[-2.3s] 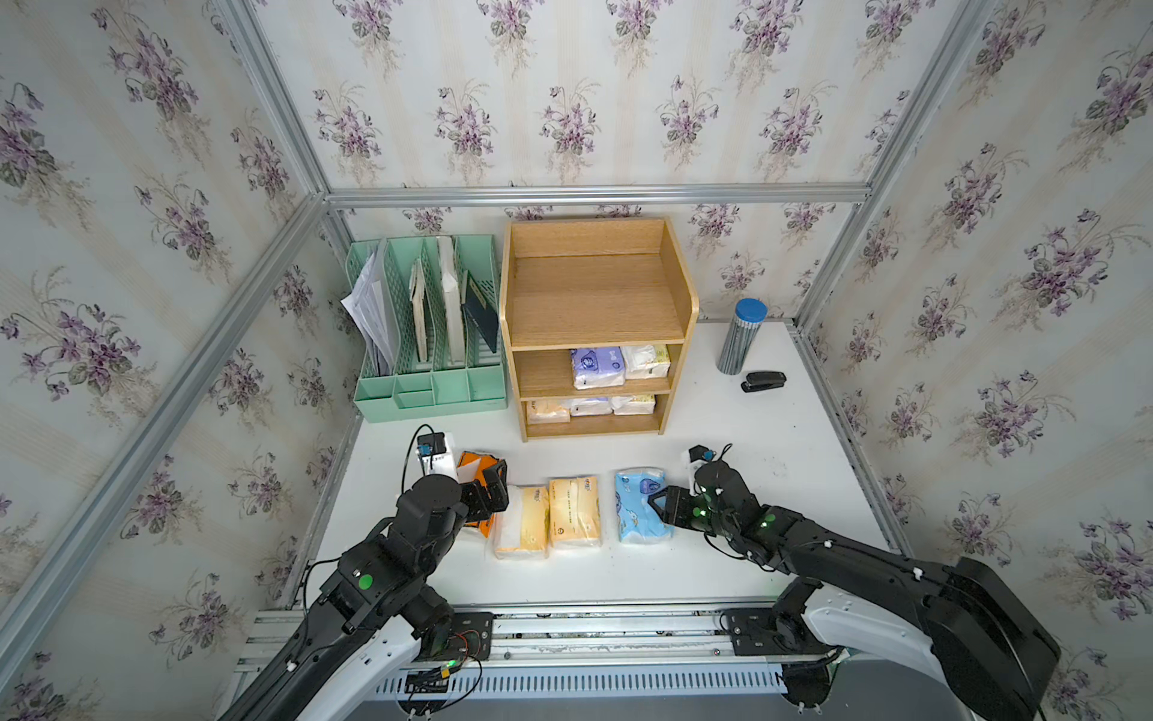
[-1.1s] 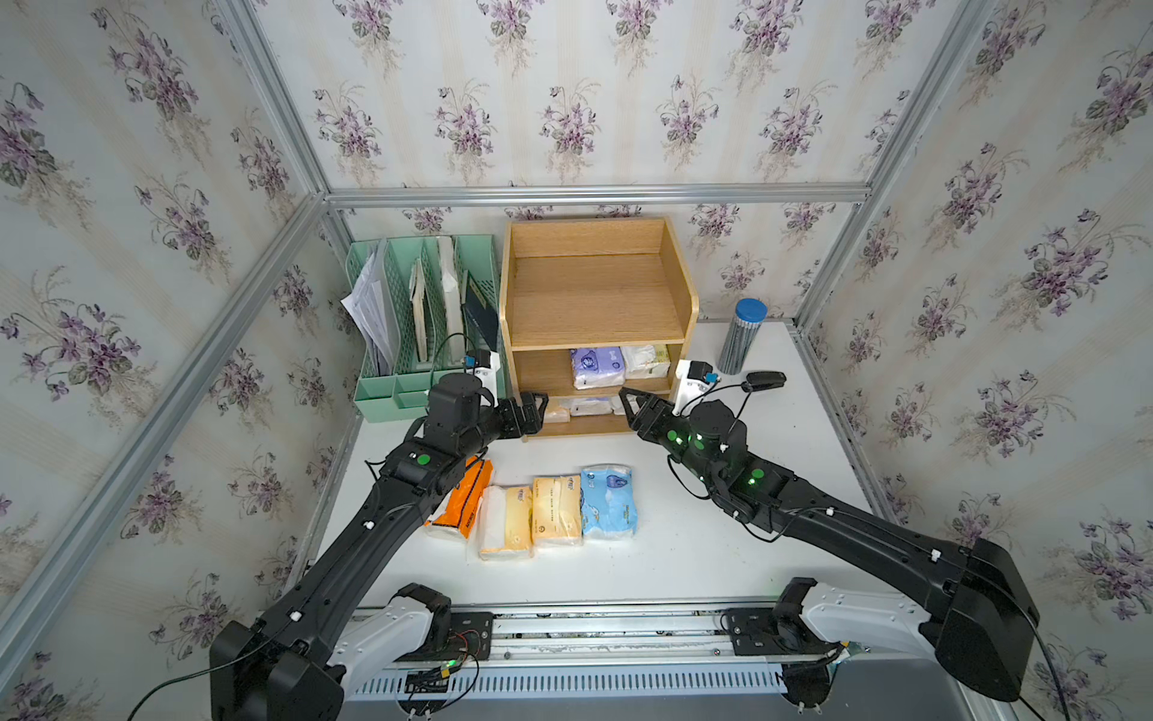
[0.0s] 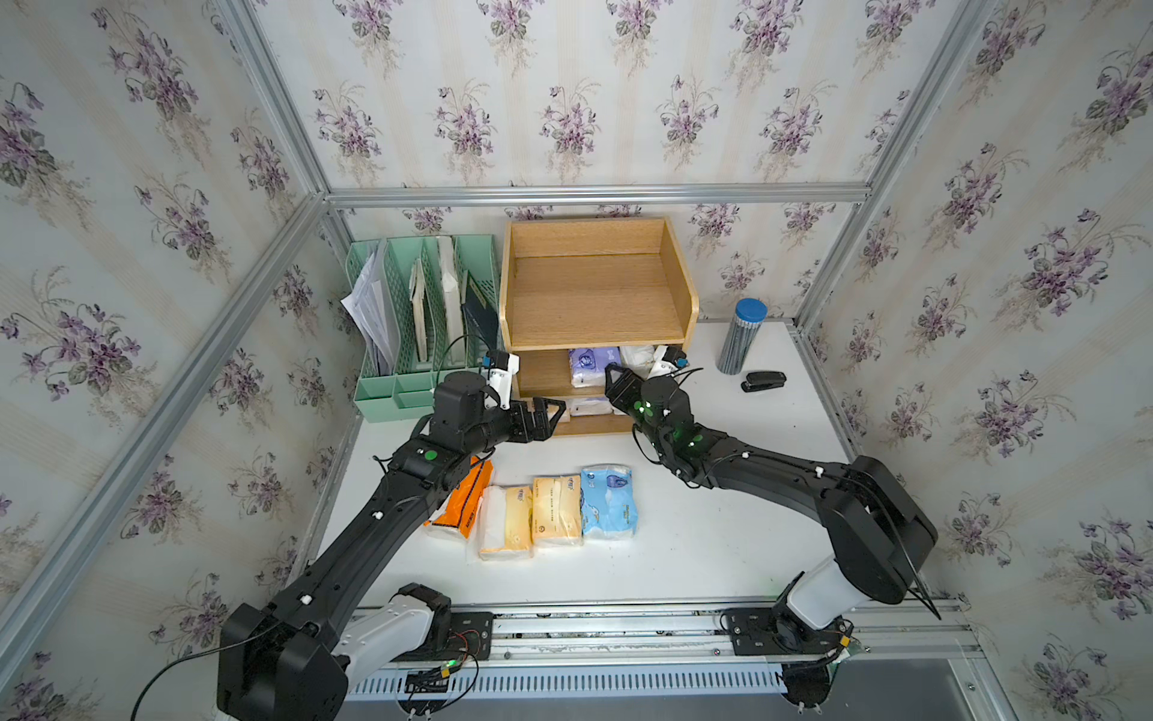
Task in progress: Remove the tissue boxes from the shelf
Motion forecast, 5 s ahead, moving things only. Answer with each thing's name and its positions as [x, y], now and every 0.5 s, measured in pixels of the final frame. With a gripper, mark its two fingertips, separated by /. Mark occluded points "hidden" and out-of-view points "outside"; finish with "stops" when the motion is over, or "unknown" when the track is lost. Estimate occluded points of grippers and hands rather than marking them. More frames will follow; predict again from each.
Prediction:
purple tissue pack: [594, 359] [587, 355] [584, 370] [576, 377] [567, 380] [565, 386] [594, 423] [640, 469] [664, 494] stops
robot's left gripper: [527, 405]/[564, 406] [525, 407]/[562, 409] [518, 410]/[556, 411] [519, 410]/[557, 410] [519, 409]/[557, 409] [515, 413]/[553, 413] [495, 418]/[537, 416] [499, 427]/[540, 424] [497, 431]/[539, 427] [496, 436]/[539, 433] [507, 391]/[551, 392]
robot's right gripper: [608, 367]/[623, 377] [601, 371]/[604, 373] [603, 387]/[604, 387] [603, 392]/[618, 398] [582, 383]/[601, 388] [584, 388]/[585, 388] [613, 432]/[615, 432] [693, 485]/[695, 486] [681, 479]/[706, 487] [665, 489]/[686, 494] [663, 418]/[684, 424]

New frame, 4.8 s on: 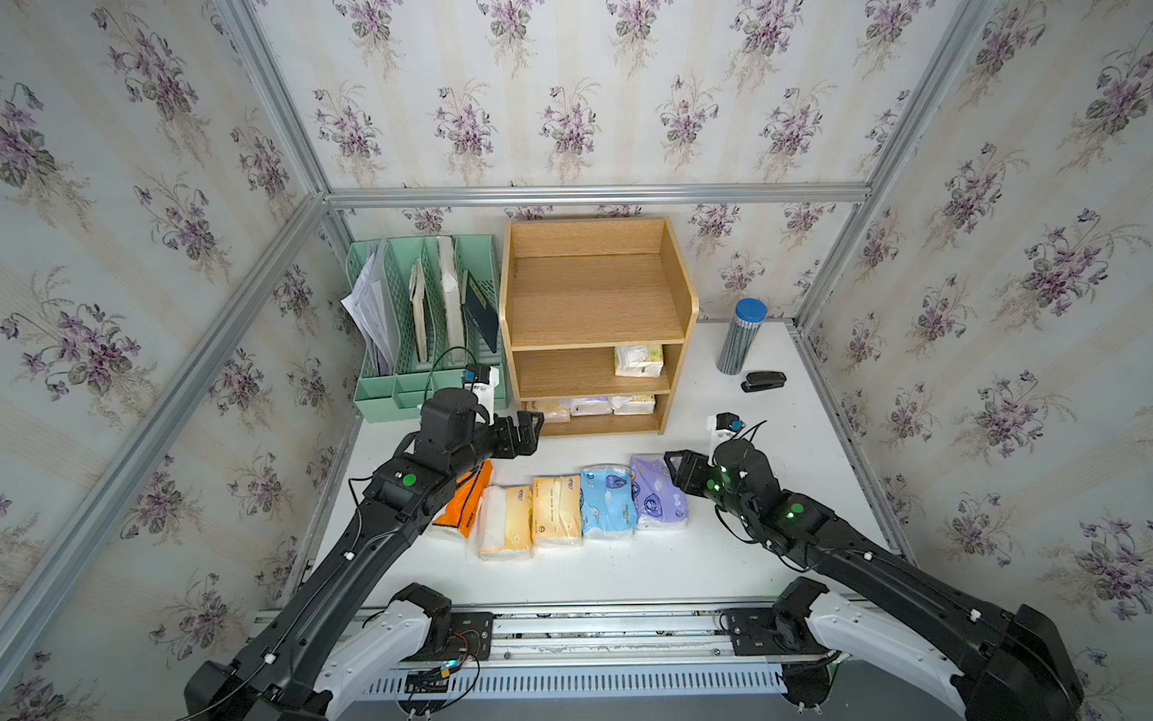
robot's left gripper: [498, 416]/[542, 417] [521, 379]/[563, 382] [546, 389]/[588, 399] [528, 391]/[573, 403] [510, 384]/[556, 390] [526, 378]/[569, 385] stops
robot's right gripper: [666, 455]/[687, 460] [653, 392]/[672, 398] [667, 360]/[685, 367] [672, 356]/[688, 364] [653, 370]/[667, 381] [640, 352]/[654, 368] [641, 346]/[653, 361] [644, 354]/[646, 355] [642, 370]/[648, 375] [622, 361]/[643, 377] [616, 359]/[631, 372]

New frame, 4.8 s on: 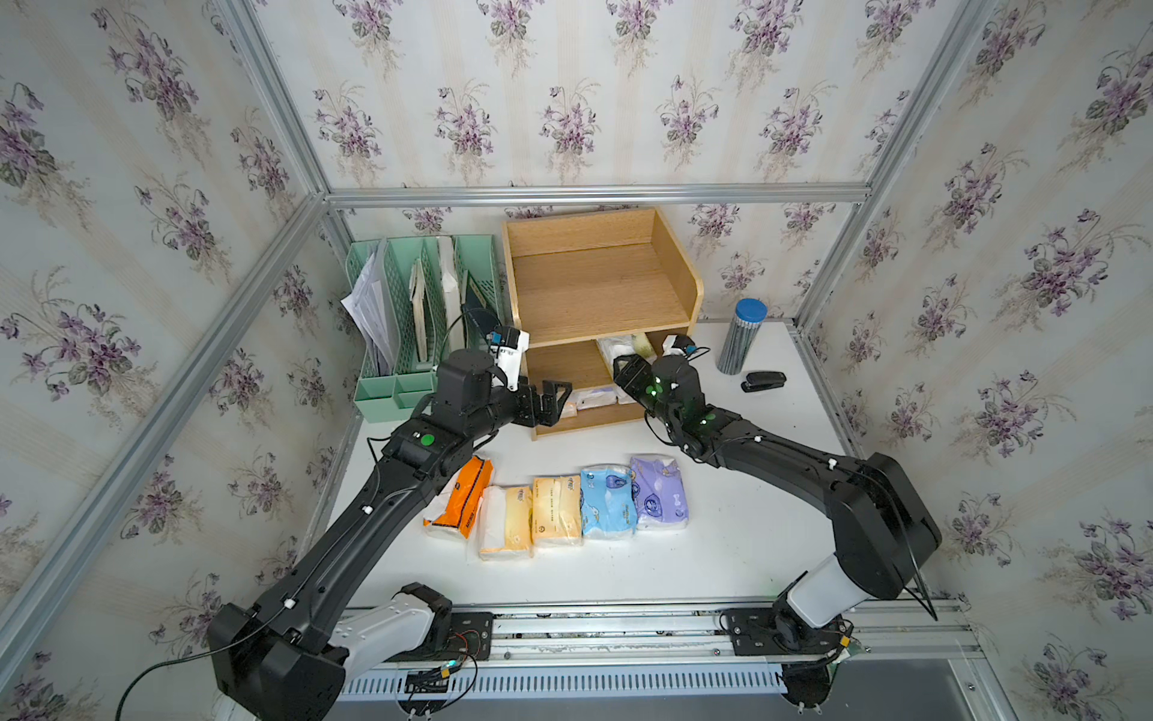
white and yellow tissue pack: [627, 348] [618, 351] [629, 362] [641, 377] [686, 413] [703, 443] [710, 467] [710, 469] [710, 481] [704, 488] [704, 488]
robot's left gripper: [528, 380]/[570, 387] [526, 384]/[568, 392] [524, 400]/[565, 405] [540, 418]/[580, 424] [545, 411]/[587, 418] [554, 411]/[598, 418] [550, 407]/[594, 415] [524, 413]/[571, 421] [512, 423]/[560, 430] [500, 418]/[548, 419] [501, 387]/[546, 384]
robot's right gripper: [616, 358]/[635, 374] [625, 366]/[626, 366] [639, 382]/[640, 383] [657, 402]/[658, 403] [712, 433]/[714, 434] [722, 487]/[723, 487] [725, 449]/[748, 465] [718, 413]/[741, 425] [713, 462]/[732, 474] [720, 440]/[737, 455] [669, 427]/[685, 437]

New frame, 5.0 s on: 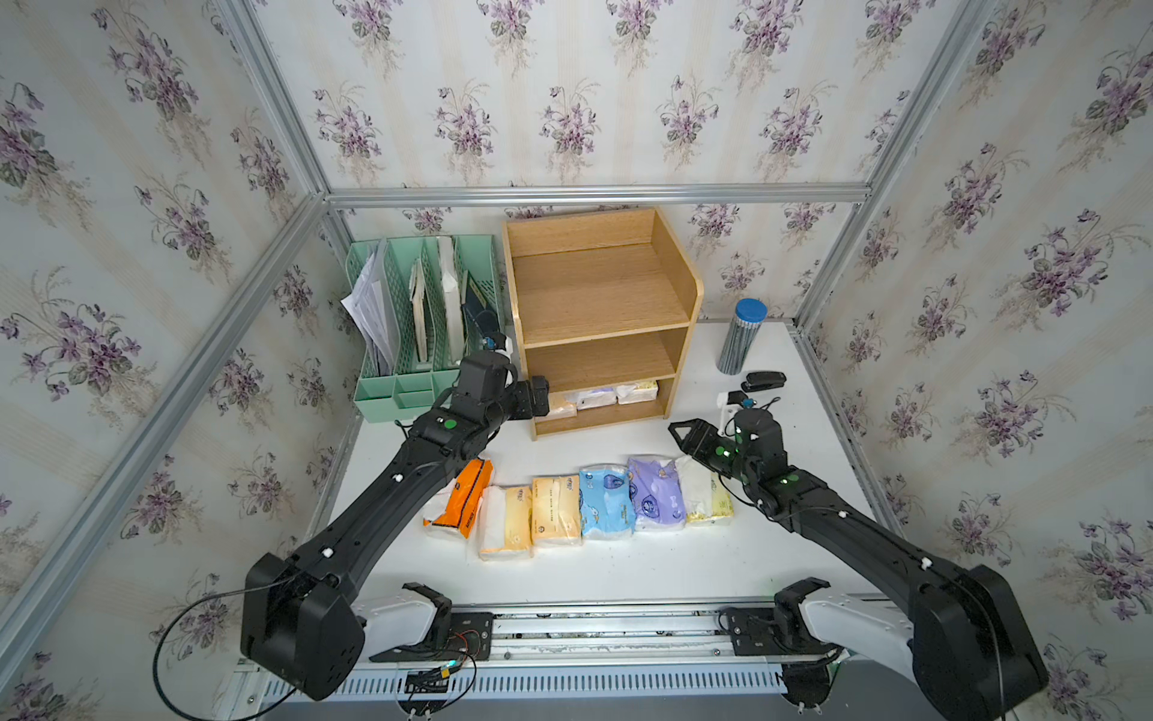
blue tissue pack: [605, 503] [605, 503] [605, 503] [605, 503] [605, 503] [605, 503] [606, 508] [609, 533] [611, 543] stops
peach tissue pack: [555, 400] [555, 400] [553, 395] [554, 392] [555, 391] [555, 393] [557, 404] [561, 432] [562, 443] stops
robot's left gripper: [501, 387]/[546, 384] [499, 372]/[541, 366] [510, 367]/[550, 361] [513, 368]/[552, 363] [513, 372]/[552, 367] [513, 372]/[552, 369] [512, 374]/[552, 371] [511, 374]/[551, 372] [509, 373]/[550, 369] [508, 378]/[549, 376] [511, 382]/[552, 379]
robot's right gripper: [669, 427]/[685, 437] [608, 424]/[622, 429] [568, 415]/[582, 422] [561, 403]/[575, 413] [558, 395]/[569, 407] [560, 399]/[561, 400] [566, 422]/[567, 423] [572, 460]/[573, 461] [577, 452]/[585, 455] [605, 465]/[622, 466] [570, 435]/[585, 435]

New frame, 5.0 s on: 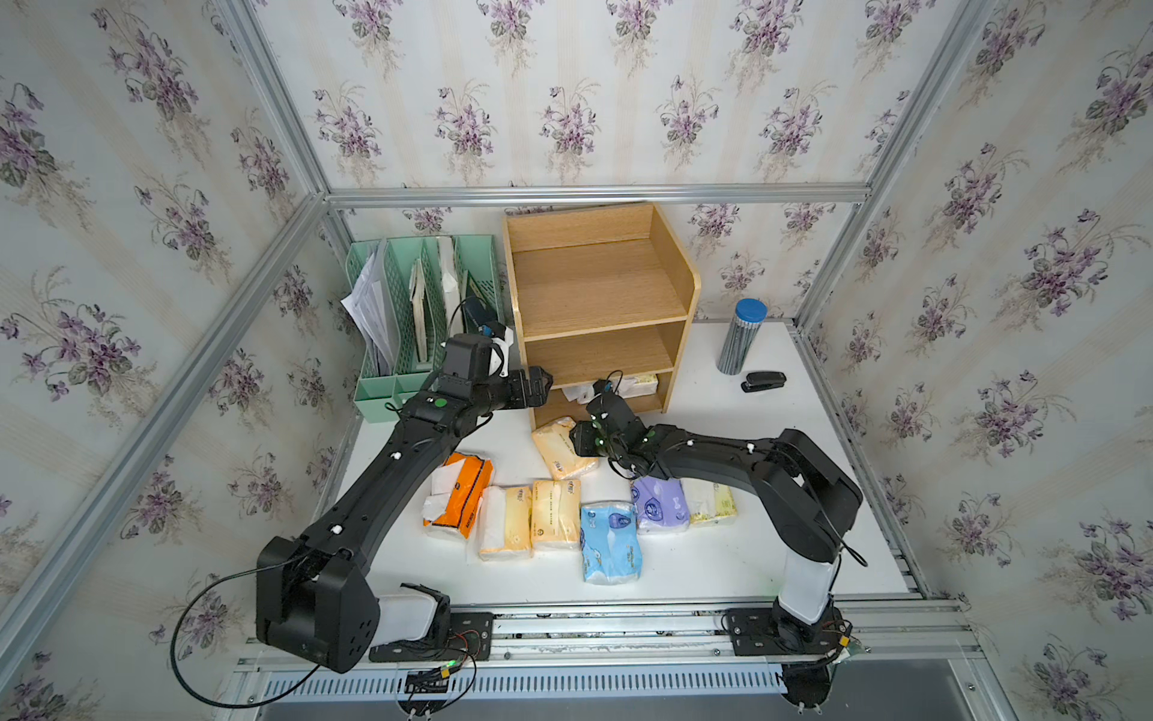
robot's right gripper: [570, 435]/[585, 435] [555, 472]/[569, 472] [605, 432]/[618, 438] [602, 396]/[610, 407] [599, 377]/[606, 390] [599, 381]/[607, 394] [605, 381]/[612, 395] [610, 373]/[616, 388] [605, 375]/[610, 388] [609, 383]/[610, 383] [609, 413]/[609, 414]

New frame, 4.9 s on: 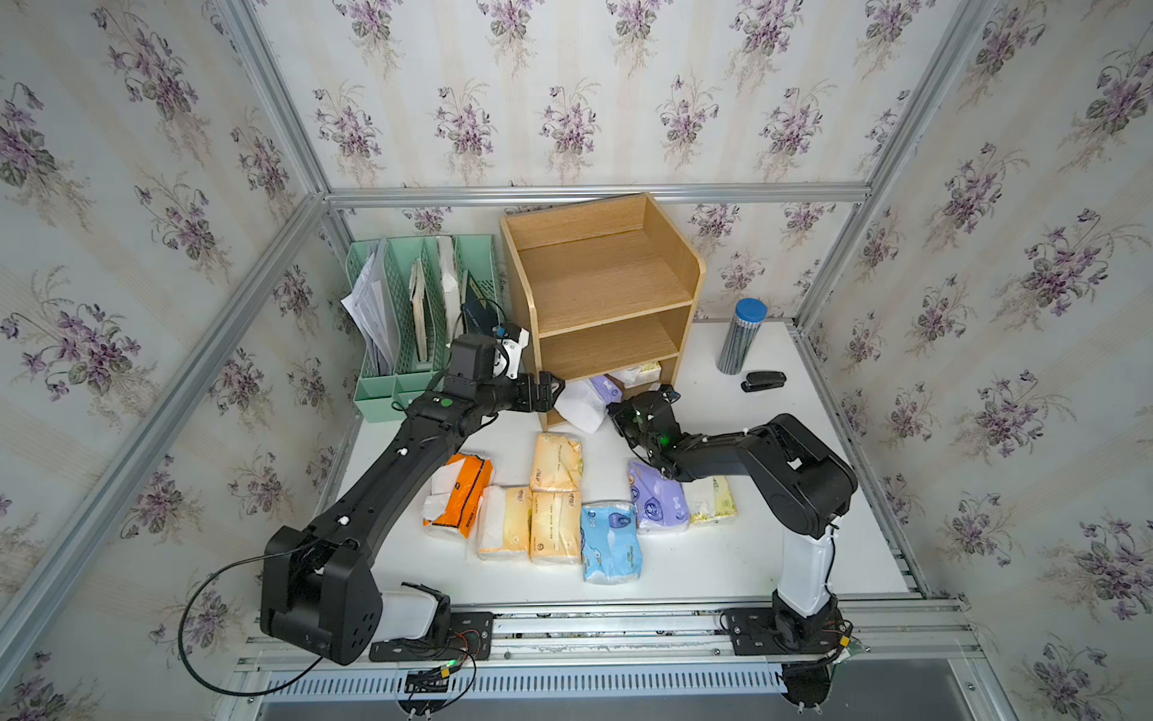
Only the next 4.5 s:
purple tissue pack: [659, 494] [659, 498] [659, 499] [659, 499] [661, 503] [661, 503] [661, 503] [669, 514] stops
white and lavender tissue pack: [589, 402] [588, 424] [589, 429] [583, 433] [582, 434] [580, 434] [584, 443] [593, 461] stops
robot's right gripper: [609, 407]/[609, 408] [613, 431]/[616, 434] [624, 399]/[635, 406] [617, 431]/[625, 434] [624, 435]/[633, 437] [594, 417]/[608, 422] [606, 433]/[607, 433] [622, 451]/[623, 451] [627, 433]/[642, 437] [659, 398]/[667, 409]

